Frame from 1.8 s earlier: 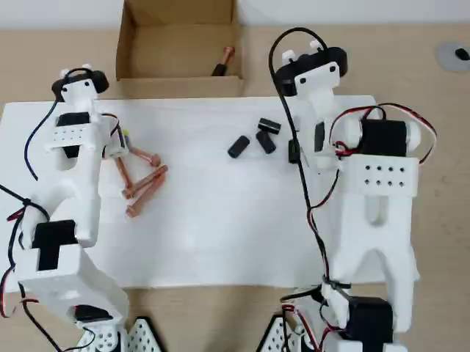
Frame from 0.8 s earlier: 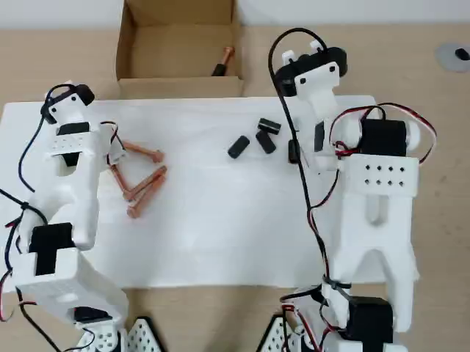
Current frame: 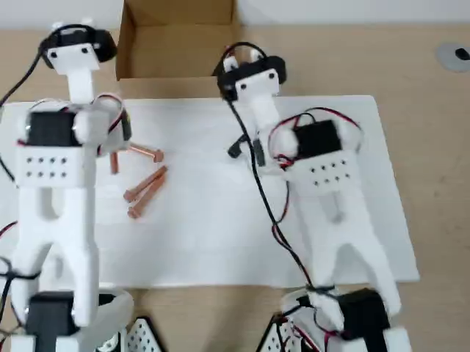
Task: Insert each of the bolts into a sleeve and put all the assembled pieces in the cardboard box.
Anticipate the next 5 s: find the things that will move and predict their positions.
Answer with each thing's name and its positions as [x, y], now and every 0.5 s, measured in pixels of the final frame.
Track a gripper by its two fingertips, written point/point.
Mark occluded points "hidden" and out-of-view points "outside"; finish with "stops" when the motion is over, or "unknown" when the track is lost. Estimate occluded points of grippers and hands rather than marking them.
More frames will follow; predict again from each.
copper bolt: [113, 145] [68, 176] [65, 195] [65, 195] [65, 195] [63, 195] [57, 193] [50, 190] [55, 186] [64, 180] [72, 175]
black sleeve: [239, 147] [239, 147] [239, 147] [238, 148] [237, 150] [236, 151] hidden hidden hidden hidden [185, 219]
left gripper: [108, 129]/[117, 128] [62, 164]/[73, 163] [59, 188]/[70, 188] [59, 188]/[70, 188] [59, 188]/[70, 188] [57, 187]/[69, 186] [51, 181]/[63, 180] [44, 175]/[56, 173] [46, 172]/[59, 168] [50, 169]/[64, 164] [54, 166]/[68, 159]
right gripper: [257, 153]/[273, 147] [236, 139]/[257, 138] [231, 139]/[253, 143] [230, 142]/[250, 146] [230, 145]/[247, 148] [230, 141]/[245, 144] [234, 115]/[248, 114] [237, 89]/[252, 84] [221, 124]/[235, 115] [199, 174]/[214, 161] [177, 224]/[192, 207]

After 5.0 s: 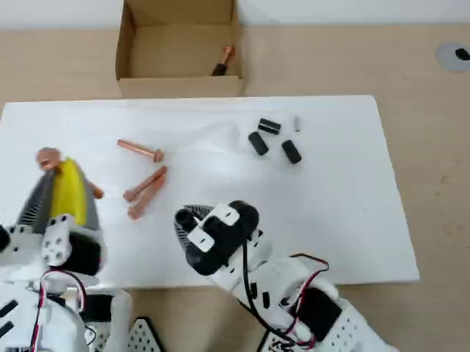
copper bolt: [72, 175] [107, 178] [145, 178] [163, 171] [163, 170] [159, 176] [155, 182] [153, 184] [152, 185] [152, 186] [158, 184]
black sleeve: [185, 219] [178, 211] [176, 208] stops
left gripper: [54, 166]/[68, 159] [89, 170]/[106, 162] [130, 169]/[146, 165] [149, 160]/[166, 157] [148, 158]/[165, 154] [144, 164]/[161, 161] [139, 172]/[156, 168] [137, 176]/[154, 171] [137, 177]/[155, 172] [137, 177]/[155, 173] [143, 175]/[160, 170]
right gripper: [177, 224]/[192, 207] [169, 215]/[184, 197] [167, 212]/[180, 192] stops

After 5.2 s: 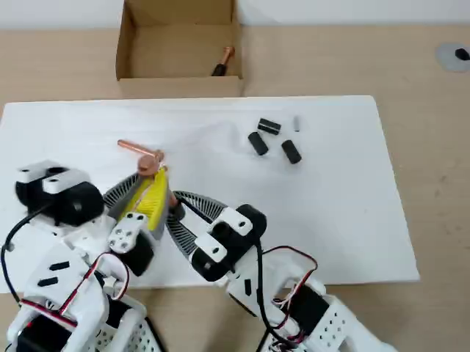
copper bolt: [160, 183] [160, 188] [167, 198] [186, 197] [217, 162] [218, 129] [218, 96] [219, 62] [224, 64] [227, 66] [229, 67]
black sleeve: [175, 208] [175, 209] [178, 210] [190, 200] [218, 167] hidden hidden hidden hidden hidden hidden
left gripper: [145, 174]/[162, 169] [147, 180]/[164, 177] [149, 182]/[172, 181] [135, 179]/[163, 179] [98, 171]/[124, 161] [100, 171]/[128, 162] [103, 171]/[131, 162] [105, 171]/[134, 162] [107, 176]/[136, 169] [106, 171]/[135, 165] [105, 160]/[134, 154]
right gripper: [166, 213]/[179, 192] [167, 213]/[179, 193] [169, 215]/[182, 193] [182, 202]/[196, 181] [208, 166]/[225, 151] [209, 133]/[225, 121] [211, 100]/[225, 92] [212, 67]/[225, 62] [215, 72]/[234, 67] [226, 72]/[247, 66] [242, 67]/[263, 63]

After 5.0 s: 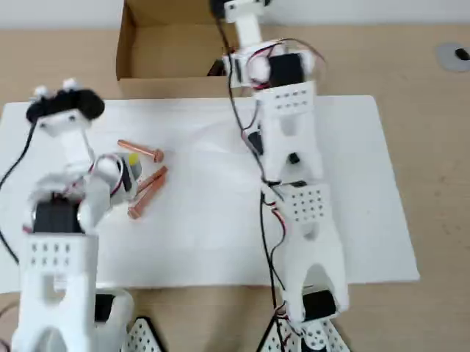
left gripper: [105, 160]/[134, 154] [107, 122]/[132, 119] [125, 139]/[128, 163] [120, 143]/[130, 155] [116, 147]/[133, 146] [125, 143]/[142, 150] [137, 136]/[141, 153] [142, 136]/[140, 154] [147, 139]/[145, 158] [151, 142]/[150, 162] [152, 150]/[152, 160]
right gripper: [242, 67]/[263, 63] [277, 78]/[296, 73] [283, 135]/[302, 128] [296, 138]/[315, 133] [309, 142]/[328, 138] [314, 143]/[333, 140] [313, 146]/[332, 142] stops

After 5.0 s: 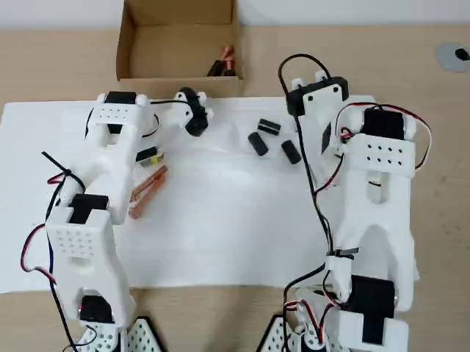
copper bolt: [141, 152] hidden hidden hidden [100, 161] [96, 167] [92, 172] [89, 173] [87, 174] [87, 177] [87, 181]
copper bolt: [146, 197] [147, 195] [147, 195] [147, 195] [147, 195] [147, 195] [147, 195] [147, 195] [148, 196] [156, 199] [163, 202]
black sleeve: [258, 143] [258, 143] [258, 143] [258, 143] [258, 144] [259, 145] [260, 146] [261, 151] [263, 155] [269, 155] [275, 155]
left gripper: [152, 150]/[152, 160] [131, 91]/[137, 97] [117, 111]/[125, 114] [104, 130]/[114, 131] [94, 145]/[105, 144] [90, 153]/[102, 151] [87, 160]/[99, 158] [84, 161]/[97, 160] [82, 161]/[95, 160] [82, 165]/[95, 163] [82, 168]/[95, 167]
right gripper: [312, 148]/[330, 144] [312, 148]/[330, 144] [295, 141]/[312, 134] [278, 135]/[294, 123] [266, 131]/[282, 118] [264, 133]/[281, 119] [262, 135]/[279, 120] [264, 135]/[278, 122] [268, 133]/[277, 123] [272, 133]/[281, 124] [277, 132]/[285, 124]

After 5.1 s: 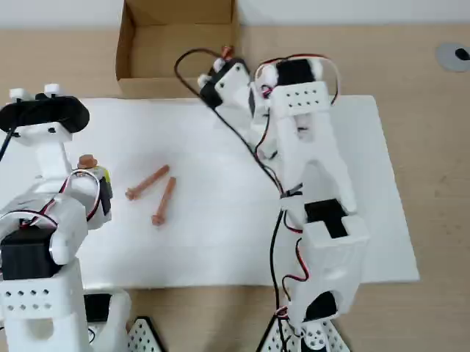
copper bolt: [87, 181] [87, 182] [88, 185] [88, 186] [88, 188] [89, 191] [89, 191] [85, 191] [105, 160] [125, 129] [147, 125]
black sleeve: [276, 155] [265, 179] [263, 188] [266, 190] [268, 192] [267, 191] [267, 190] hidden hidden hidden hidden
left gripper: [81, 169]/[95, 167] [81, 170]/[95, 168] [82, 172]/[96, 171] [82, 174]/[96, 172] [83, 175]/[97, 174] [84, 180]/[98, 178] [84, 180]/[98, 178] [78, 181]/[93, 177] [95, 149]/[110, 145] [112, 117]/[128, 112] [132, 115]/[148, 112]
right gripper: [278, 132]/[286, 124] [261, 151]/[278, 137] [257, 158]/[277, 141] [255, 167]/[274, 150] [258, 172]/[274, 157] [259, 168]/[271, 158] [258, 163]/[270, 153] [287, 133]/[300, 123] [269, 165]/[282, 154] [251, 198]/[265, 186] [207, 194]/[222, 179]

